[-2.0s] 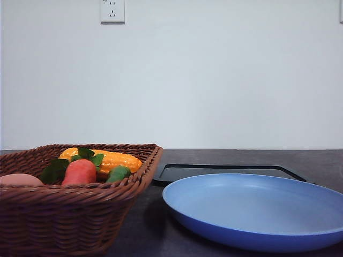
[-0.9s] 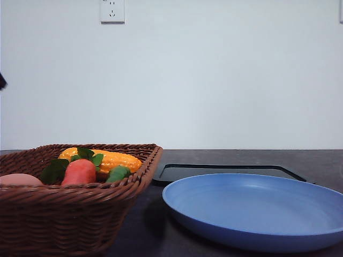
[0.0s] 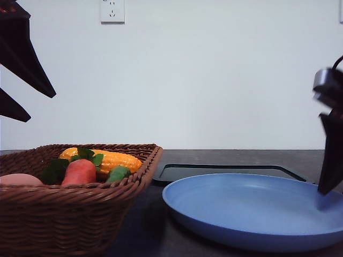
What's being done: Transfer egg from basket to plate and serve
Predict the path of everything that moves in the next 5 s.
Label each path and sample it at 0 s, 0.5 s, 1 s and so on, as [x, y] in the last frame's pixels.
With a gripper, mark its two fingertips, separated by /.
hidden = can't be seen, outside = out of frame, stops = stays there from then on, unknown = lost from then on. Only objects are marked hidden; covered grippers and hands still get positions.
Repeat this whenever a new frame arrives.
brown egg: [19, 189] [19, 189] [19, 189] [19, 189] [18, 189] [15, 185] [18, 160] [129, 32] [210, 40] [223, 94] [219, 95]
blue plate: [259, 211] [255, 206] [271, 179] [290, 154] [292, 158] [291, 158] [287, 156] [253, 103] [247, 109] [247, 116] [247, 116]
robot's left gripper: [37, 115]/[54, 99] [37, 115]/[54, 99] [20, 90]/[40, 74] [19, 115]/[37, 111] [12, 188]/[31, 192] [10, 210]/[19, 213] [11, 177]/[17, 180] [143, 39]/[150, 35] [219, 48]/[227, 43] [226, 106]/[246, 101] [211, 83]/[241, 73]
robot's right gripper: [317, 187]/[333, 196] [313, 206]/[313, 206] [322, 157]/[322, 157] [339, 133]/[339, 133] [341, 135]/[341, 135] [341, 135]/[341, 135] [338, 134]/[338, 134] [308, 101]/[308, 101] [307, 109]/[307, 109] [309, 110]/[309, 110] [310, 112]/[310, 112]

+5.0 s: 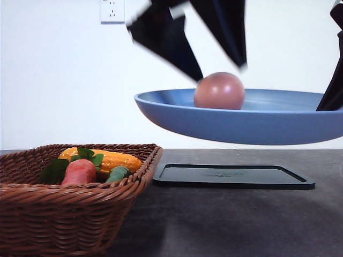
brown egg: [219, 95] [225, 124] [221, 152] [207, 161] [202, 161] stops
blue plate: [247, 116] [247, 132] [241, 152] [237, 165] stops
robot's left gripper: [205, 64]/[234, 52] outside outside outside outside [70, 0]/[70, 0] [39, 58]/[39, 58] [26, 76]/[26, 76] [22, 73]/[22, 73] outside outside
robot's right gripper: [310, 114]/[310, 114] [302, 139]/[302, 139] [277, 151]/[277, 151] [272, 166]/[282, 173] [276, 146]/[288, 154] [274, 84]/[274, 84] [271, 41]/[271, 41] [293, 70]/[293, 70] [291, 64]/[291, 64] stops

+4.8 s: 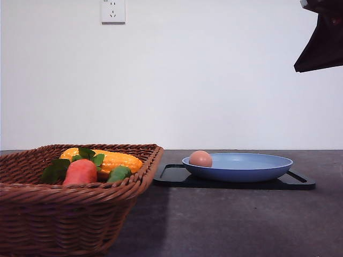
robot's right gripper: [291, 63]/[291, 63] [291, 63]/[291, 63] [291, 63]/[291, 63] [296, 64]/[296, 64] outside outside outside stops

